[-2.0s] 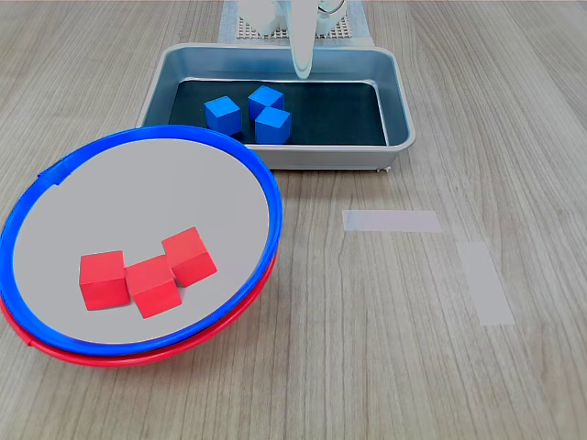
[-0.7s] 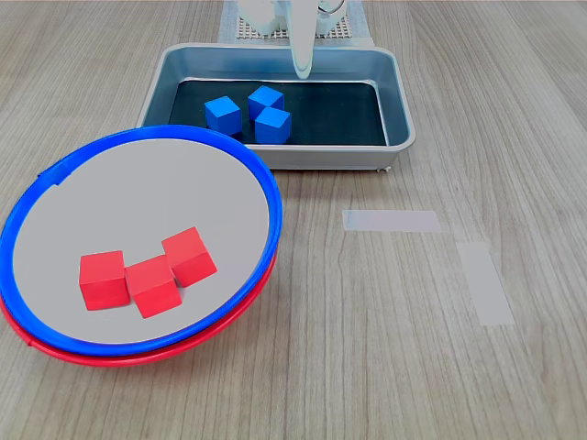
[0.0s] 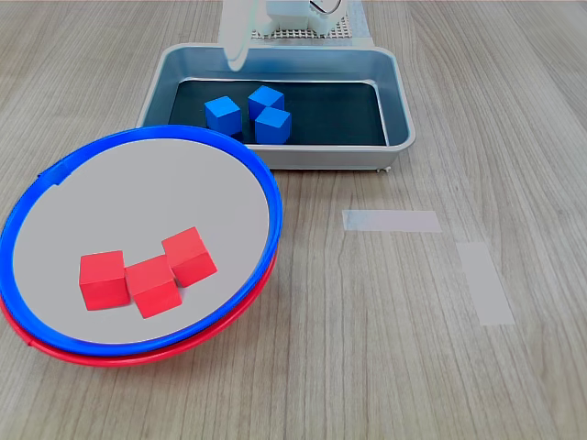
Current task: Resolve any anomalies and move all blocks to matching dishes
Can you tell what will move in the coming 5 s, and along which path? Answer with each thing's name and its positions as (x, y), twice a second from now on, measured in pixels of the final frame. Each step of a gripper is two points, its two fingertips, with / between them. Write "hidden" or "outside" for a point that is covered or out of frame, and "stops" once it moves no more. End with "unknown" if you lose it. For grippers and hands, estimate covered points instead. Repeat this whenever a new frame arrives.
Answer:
blue-rimmed dish: (140, 240) (139, 241) (133, 243) (125, 240) (117, 229) (189, 235) (315, 253) (440, 270) (437, 258) (436, 258) (437, 265)
red cube: (189, 257) (188, 256) (182, 255) (176, 254) (175, 243) (239, 246) (346, 258) (452, 269) (450, 264) (438, 249) (441, 254)
red cube: (153, 286) (152, 286) (147, 288) (140, 287) (140, 280) (212, 286) (333, 299) (454, 312) (449, 299) (435, 283) (437, 289)
red cube: (104, 280) (103, 281) (96, 283) (84, 283) (76, 278) (151, 287) (280, 306) (409, 324) (402, 308) (391, 293) (393, 300)
white robot gripper: (236, 70)/(232, 60) (175, 141)/(162, 143) (165, 146)/(152, 156) (159, 151)/(148, 164) (142, 125)/(128, 137) (186, 130)/(178, 142) (270, 156)/(274, 169) (353, 181)/(370, 195) (356, 181)/(369, 191) (338, 166)/(352, 171) (363, 140)/(383, 141)

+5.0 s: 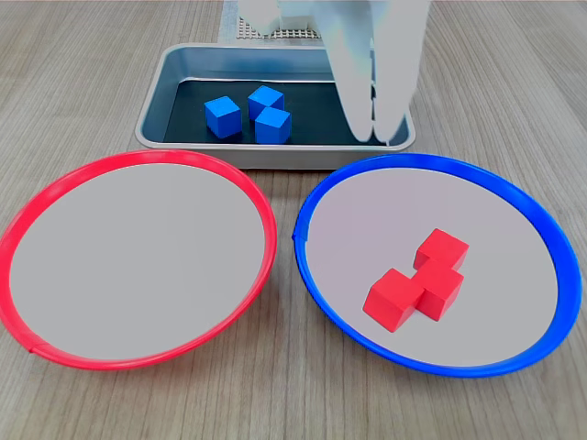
red cube: (441, 254) (441, 254) (432, 239) (203, 207) (158, 253) (161, 267) stops
blue cube: (223, 116) (223, 116) (223, 116) (223, 116) (223, 116) (223, 116) (222, 116) (222, 115) (330, 163) (415, 210) (411, 243)
white robot gripper: (363, 140)/(383, 141) (402, 219)/(467, 240) (409, 224)/(466, 253) (206, 204)/(217, 227) (152, 209)/(146, 226) (169, 181)/(169, 200) (191, 143)/(201, 165) (213, 105)/(232, 130) (316, 153)/(349, 183) (398, 197)/(444, 230) (395, 226)/(453, 254)

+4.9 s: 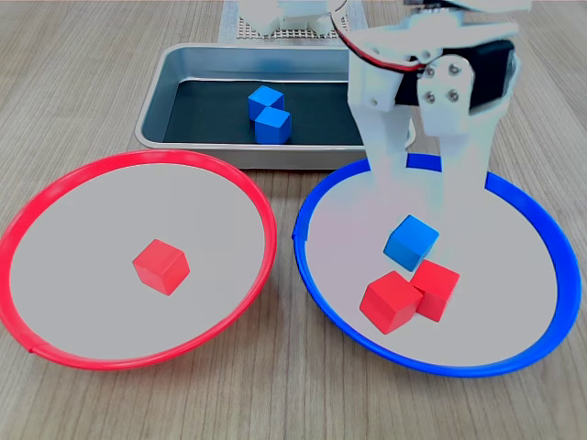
red cube: (435, 291) (435, 291) (350, 227) (266, 163) (137, 177) (142, 233) stops
blue cube: (411, 243) (411, 243) (420, 240) (428, 238) stops
blue cube: (273, 126) (273, 126) (273, 126) (273, 126) (273, 126) (273, 126) (276, 125) (290, 118) (318, 130) (404, 218) (469, 288)
white robot gripper: (396, 220)/(454, 248) (392, 249)/(451, 276) (327, 200)/(370, 227) (262, 150)/(289, 177) (139, 167)/(151, 190) (154, 168)/(172, 187) (224, 73)/(272, 96) (258, 87)/(300, 109) (303, 114)/(342, 135) (390, 194)/(437, 215) (448, 252)/(499, 277)

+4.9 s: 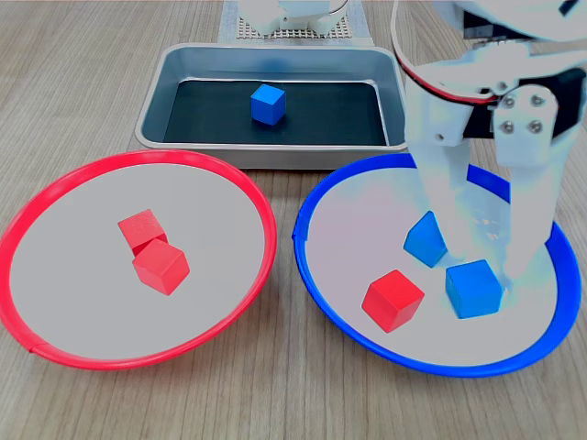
red cube: (161, 267) (161, 267) (161, 267) (161, 267) (161, 267) (171, 267) (184, 268) stops
red cube: (393, 301) (393, 301) (393, 301) (280, 257) (167, 213) (116, 229) (140, 292) stops
blue cube: (473, 289) (450, 287) stops
blue cube: (268, 104) (268, 104) (268, 104) (268, 104) (268, 104) (268, 104) (268, 104) (273, 100) (285, 88) (297, 77) (341, 157)
white robot gripper: (460, 258)/(514, 279) (400, 231)/(440, 272) (378, 275)/(427, 321) (271, 238)/(291, 276) (163, 200)/(156, 232) (91, 199)/(59, 228) (141, 170)/(113, 192) (245, 77)/(239, 87) (266, 75)/(261, 88) (288, 72)/(283, 88) (333, 153)/(337, 177)

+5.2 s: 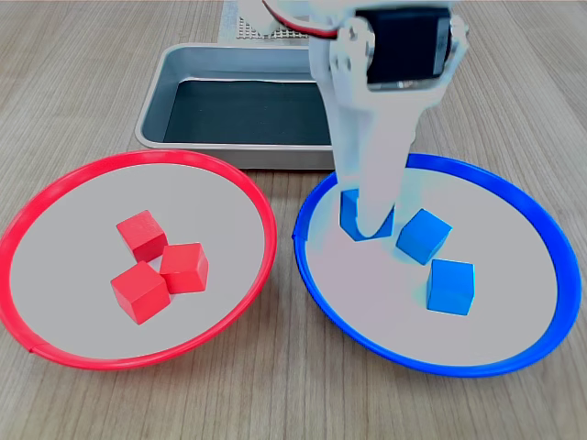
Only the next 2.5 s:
blue cube: (450, 287) (462, 288) stops
blue cube: (367, 214) (406, 282) (414, 295) stops
white robot gripper: (358, 207)/(368, 236) (361, 184)/(375, 191) (341, 150)/(351, 149) (315, 114)/(319, 109) (289, 77)/(287, 69) (289, 77)/(287, 69)

